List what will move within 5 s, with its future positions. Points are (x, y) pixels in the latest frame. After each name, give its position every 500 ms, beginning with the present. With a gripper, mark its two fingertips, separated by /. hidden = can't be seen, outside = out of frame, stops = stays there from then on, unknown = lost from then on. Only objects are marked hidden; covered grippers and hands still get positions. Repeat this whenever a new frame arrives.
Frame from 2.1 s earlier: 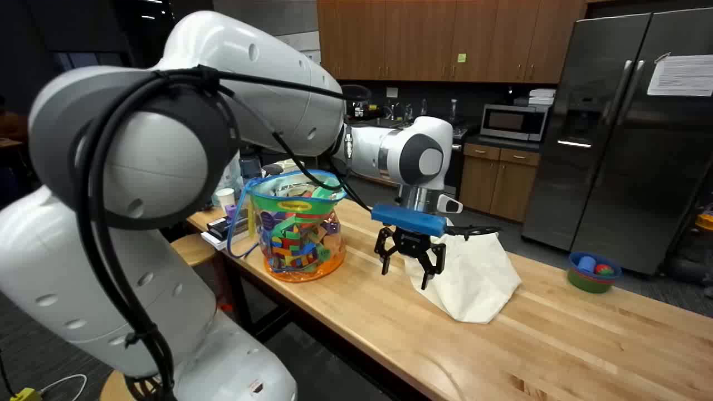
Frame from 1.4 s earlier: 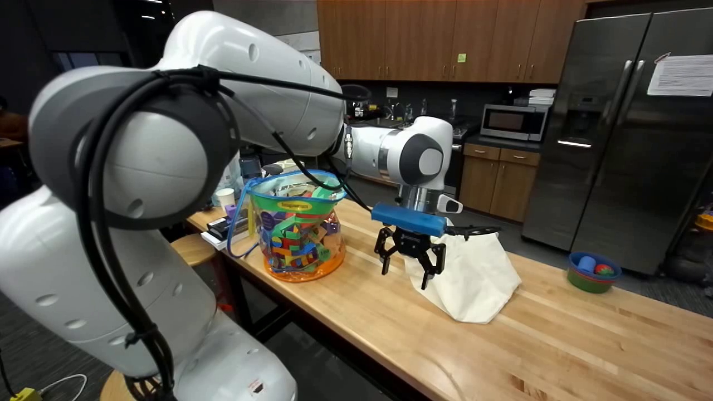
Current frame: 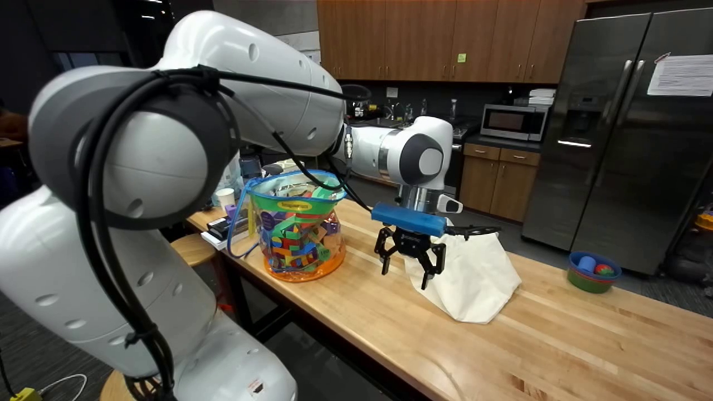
gripper: (422, 289)/(386, 276) (422, 289)/(386, 276) (429, 283)/(394, 271) (441, 269)/(407, 261) (450, 248)/(418, 244) (454, 237)/(423, 234) (444, 236)/(415, 232) (430, 253)/(402, 247) (422, 265)/(404, 261) (418, 261)/(416, 261) (426, 244)/(425, 244)

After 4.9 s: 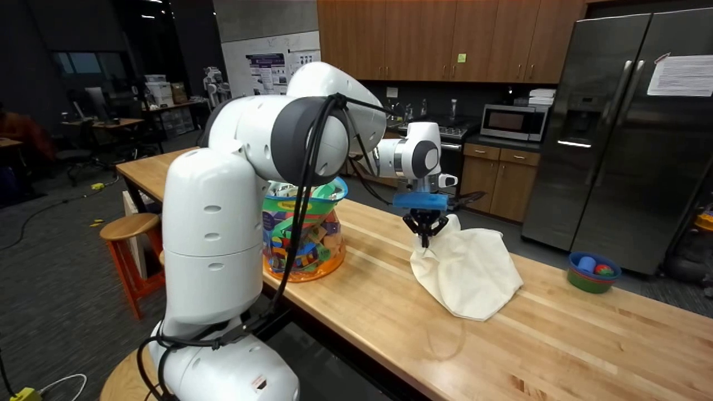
cream canvas tote bag: (466, 268) (455, 259) (441, 242) (428, 220) (418, 193) (402, 171) (383, 150) (364, 121) (330, 153) (328, 182) (330, 193)
gripper: (426, 247)/(425, 246) (425, 229)/(424, 229) (424, 205)/(423, 205) (420, 180)/(419, 180) (409, 153)/(408, 153) (394, 130)/(393, 130) (378, 108)/(377, 108) (355, 73)/(354, 74) (315, 119)/(314, 119) (320, 165)/(320, 165) (328, 183)/(326, 184)

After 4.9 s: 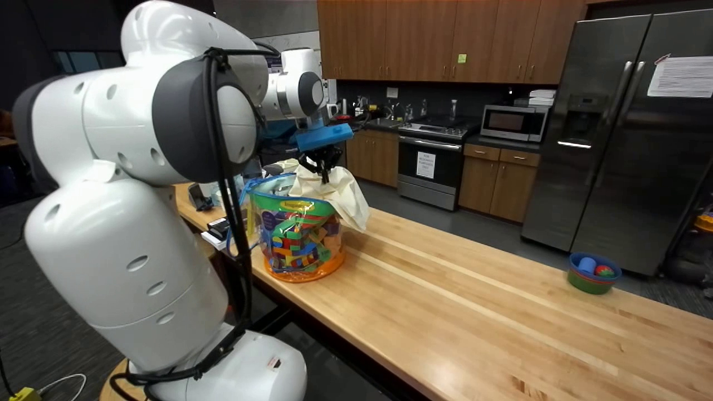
gripper: (327, 182)/(326, 183) (331, 184)/(323, 187) (331, 184)/(323, 187) (341, 184)/(321, 189) (356, 183)/(327, 190) (362, 192)/(333, 197) stops

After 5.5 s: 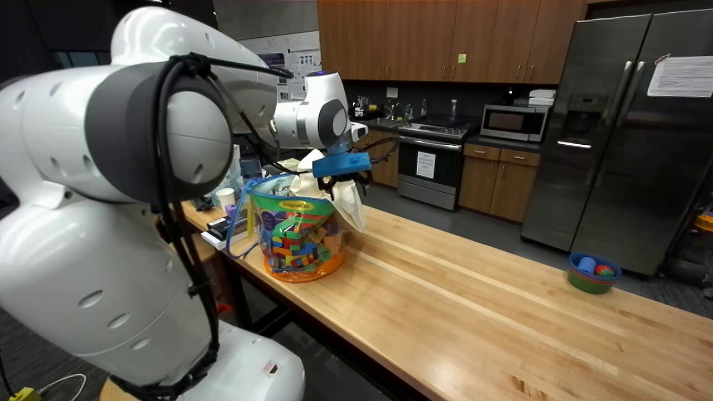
gripper: (364, 196)/(335, 200) (363, 198)/(335, 201) (363, 197)/(334, 200) (361, 202)/(332, 205) (360, 207)/(331, 210) (364, 204)/(336, 209) (356, 208)/(328, 212) (361, 208)/(333, 213) (362, 207)/(335, 213) (361, 207)/(338, 212) (354, 208)/(347, 210)

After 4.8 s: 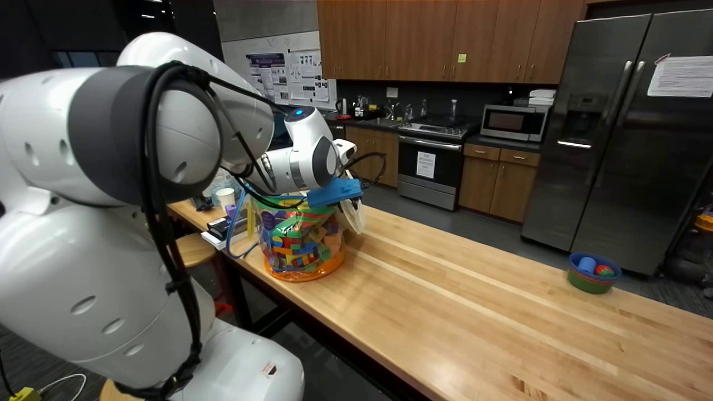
cream canvas tote bag: (329, 195) (331, 192) (341, 188) (355, 185) (382, 194) (371, 186) (363, 173) (358, 176) (360, 204) (368, 221) (374, 231)
gripper: (357, 207)/(344, 211) (352, 208)/(351, 208) (365, 190)/(364, 191) (382, 161)/(381, 161) (384, 135)/(382, 136) (371, 125)/(370, 126) (352, 110)/(351, 110) (353, 115)/(352, 115) (363, 153)/(362, 153) (379, 192)/(378, 192) (391, 219)/(390, 219)

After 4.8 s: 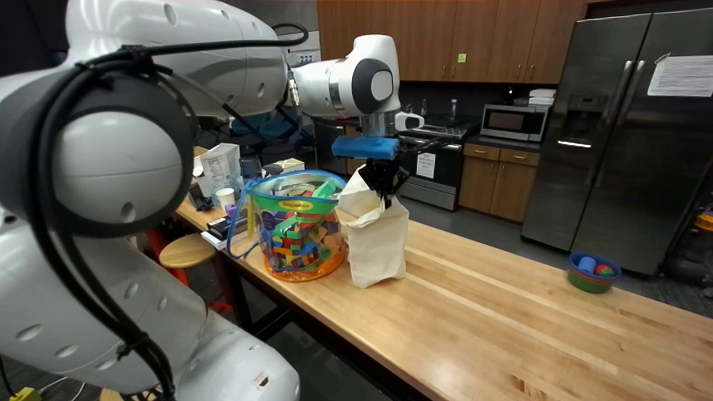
cream canvas tote bag: (373, 228) (374, 235) (384, 241) (399, 251) (414, 279) (429, 310) stops
gripper: (388, 209)/(386, 208) (397, 233)/(396, 233) (417, 247)/(416, 246) (435, 253)/(434, 253) (446, 258)/(435, 253) (446, 258)/(435, 253) (446, 258)/(435, 253) (449, 266)/(424, 253) (441, 282)/(409, 262) (439, 306)/(410, 285) (444, 319)/(420, 295)

